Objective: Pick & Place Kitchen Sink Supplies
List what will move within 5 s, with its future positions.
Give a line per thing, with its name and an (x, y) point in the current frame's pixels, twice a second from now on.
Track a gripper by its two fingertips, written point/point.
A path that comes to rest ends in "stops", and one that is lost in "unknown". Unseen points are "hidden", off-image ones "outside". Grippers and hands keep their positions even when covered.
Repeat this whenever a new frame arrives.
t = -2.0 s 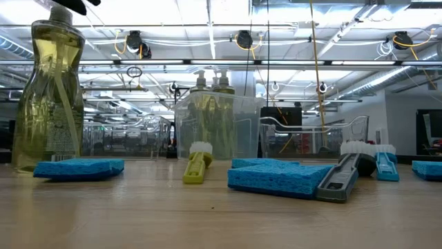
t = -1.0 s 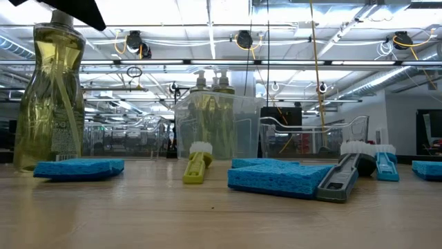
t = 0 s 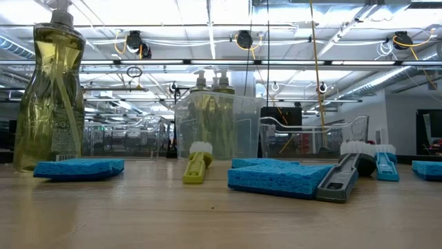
robot's left gripper: outside outside outside outside outside outside outside outside (29, 4)/outside (49, 7)/outside (55, 32)/(77, 21)

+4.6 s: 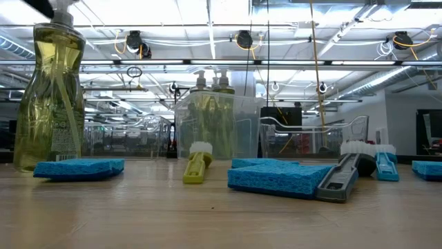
yellow soap pump bottle: (51, 89) (56, 91) (60, 93) (60, 95) stops
robot's left gripper: (47, 20)/(69, 4) (56, 31)/(78, 21) (83, 18)/(101, 4) (81, 37)/(100, 29) (72, 41)/(92, 34) (84, 38)/(102, 31) (88, 36)/(106, 29) (94, 35)/(113, 28) (106, 24)/(126, 16) (102, 10)/outside (93, 18)/(107, 8)

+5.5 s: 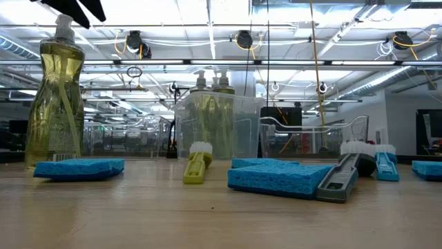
yellow soap pump bottle: (57, 95) (57, 95) (54, 93) (57, 94) (61, 95) (63, 95) (66, 95) (68, 94) (76, 89) (93, 74) (149, 21)
robot's left gripper: (90, 29)/(103, 22) (75, 43)/(88, 36) (67, 40)/(80, 31) (66, 37)/(81, 25) (71, 37)/(85, 28) (79, 44)/(93, 40) (82, 48)/(96, 47) (83, 49)/(97, 48) (90, 49)/(96, 49) (105, 25)/(112, 22) outside

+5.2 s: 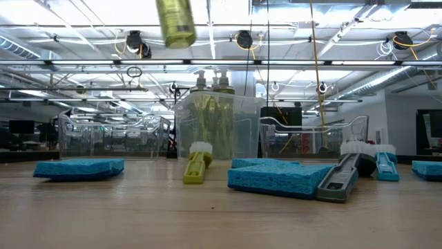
yellow soap pump bottle: (171, 0) (209, 29) (209, 71) (208, 100) (204, 111) stops
robot's left gripper: outside outside (215, 39)/(222, 38) (207, 69)/(214, 69) (200, 80)/(210, 80) (203, 71)/(216, 71) (193, 33)/(215, 27) (174, 22)/(194, 1) (88, 78)/(122, 64) (51, 112)/(90, 112) outside

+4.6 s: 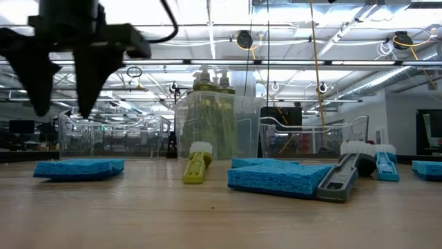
red dish brush: hidden hidden hidden hidden hidden hidden (108, 40) hidden hidden hidden (248, 1)
robot's left gripper: (33, 117)/(74, 119) outside outside outside outside outside (122, 54)/(127, 50) outside outside outside outside

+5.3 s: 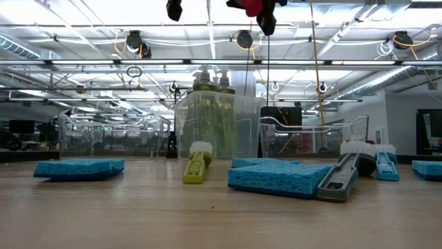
red dish brush: (249, 3) (252, 7) (281, 30) (310, 54) (322, 82) (329, 107) (316, 117) (311, 121) (308, 121) (309, 130) (311, 137)
robot's left gripper: outside (224, 5)/outside (215, 15)/outside (212, 20)/(227, 1) (208, 30)/(223, 14) (208, 32)/(223, 15) (210, 31)/(224, 15) (211, 31)/(225, 14) stops
robot's right gripper: outside/(229, 1) outside/(236, 5) (291, 29)/(292, 32) (330, 68)/(331, 68) (363, 89)/(362, 88) (362, 100)/(359, 98) (337, 109)/(334, 106) (334, 112)/(331, 110) (330, 115)/(327, 113) (329, 117)/(324, 114) (327, 102)/(322, 97)

